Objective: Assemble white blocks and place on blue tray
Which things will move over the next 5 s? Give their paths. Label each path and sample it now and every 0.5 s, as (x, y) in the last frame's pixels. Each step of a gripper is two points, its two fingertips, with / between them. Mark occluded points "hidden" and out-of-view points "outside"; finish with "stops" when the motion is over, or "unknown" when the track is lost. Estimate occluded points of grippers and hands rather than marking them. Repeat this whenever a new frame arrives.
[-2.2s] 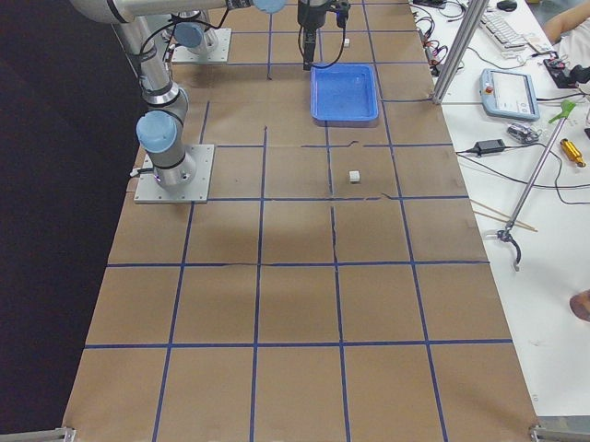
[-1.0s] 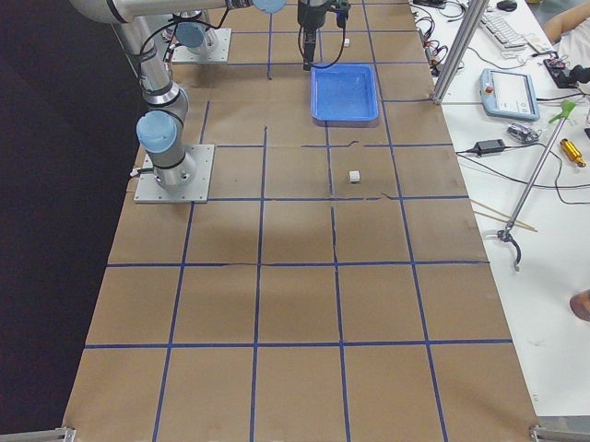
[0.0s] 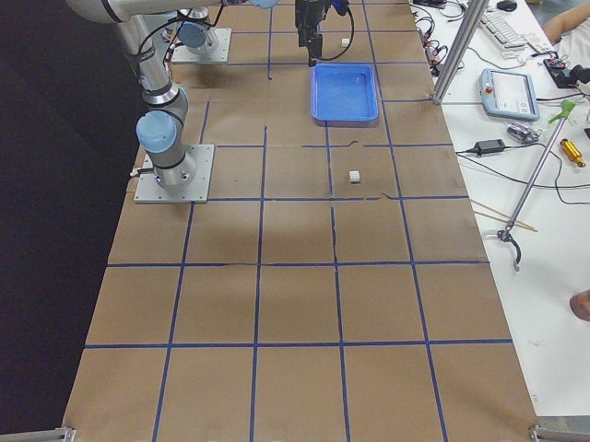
robot's left gripper: (328, 9)/(324, 19) (334, 23)/(326, 32) (346, 29)/(332, 34) (353, 39)/(336, 40) (356, 44)/(339, 44) (354, 44)/(338, 43) (354, 43)/(339, 43) (352, 44)/(341, 44) (350, 40)/(343, 40) (351, 40)/(344, 40) (345, 61)/(337, 61)
robot's right gripper: (303, 48)/(311, 67) (299, 57)/(317, 71) (301, 73)/(328, 82) (312, 106)/(342, 108) (323, 127)/(353, 126) (341, 152)/(369, 150) (350, 167)/(376, 165) (347, 175)/(372, 173) (342, 178)/(366, 176) (342, 179)/(363, 177) (349, 178)/(358, 178)

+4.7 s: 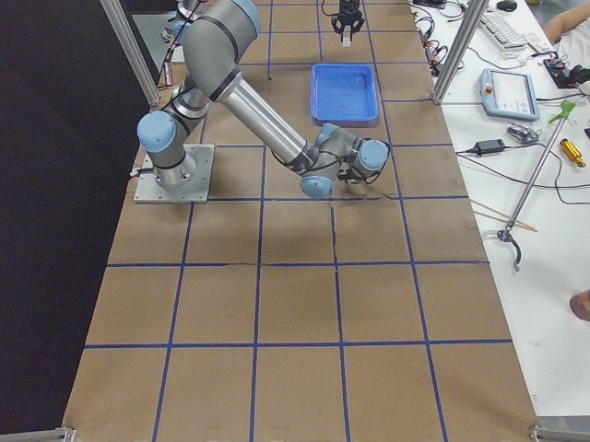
white block: (354, 176) (356, 163) (358, 150) (357, 138) (353, 130) (351, 125) (350, 120) (348, 113) (345, 106) (343, 99) (341, 97)
robot's left gripper: (350, 45)/(342, 46) (344, 68)/(336, 68) (341, 83)/(334, 84) (342, 88)/(335, 88) (341, 90)/(334, 90) (348, 89)/(332, 91) (354, 77)/(333, 80) (350, 33)/(331, 39) outside/(323, 7) outside outside
robot's right gripper: (347, 179)/(359, 177) (350, 178)/(359, 177) (356, 162)/(366, 162) (352, 139)/(362, 139) (346, 131)/(356, 131) (345, 127)/(354, 127) (345, 120)/(354, 120) (344, 107)/(353, 108) (342, 101)/(351, 102) (338, 101)/(347, 101) (337, 101)/(345, 100)

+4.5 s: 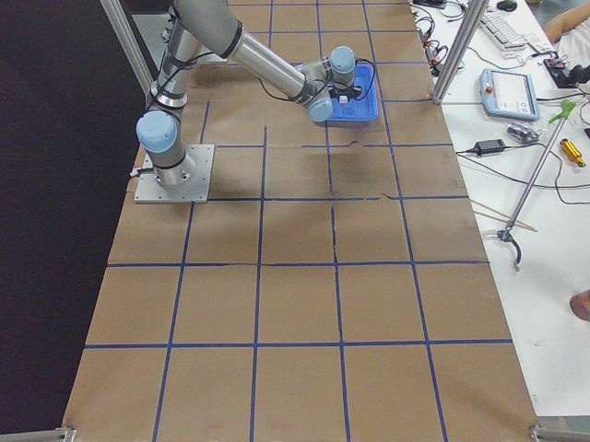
robot's right gripper: (338, 101)/(347, 101) (337, 101)/(345, 100) (336, 101)/(344, 100) (334, 100)/(342, 100) (334, 100)/(342, 100) (334, 100)/(342, 100) (333, 99)/(341, 100) (331, 99)/(344, 99) (328, 97)/(348, 98) (324, 92)/(345, 94) (319, 94)/(342, 100)

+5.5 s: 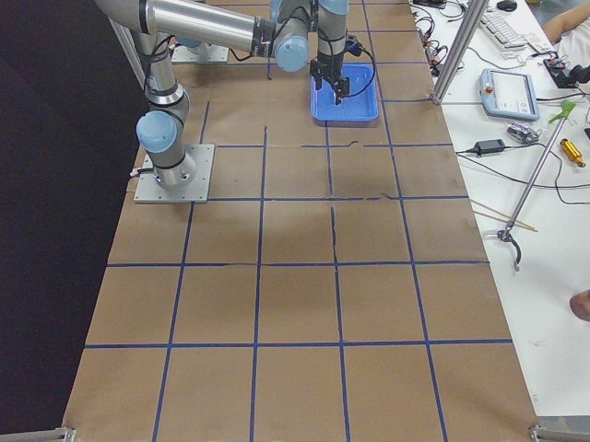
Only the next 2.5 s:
robot's right gripper: (319, 92)/(338, 105) (316, 66)/(325, 84) (317, 52)/(317, 70) (314, 58)/(309, 76) stops

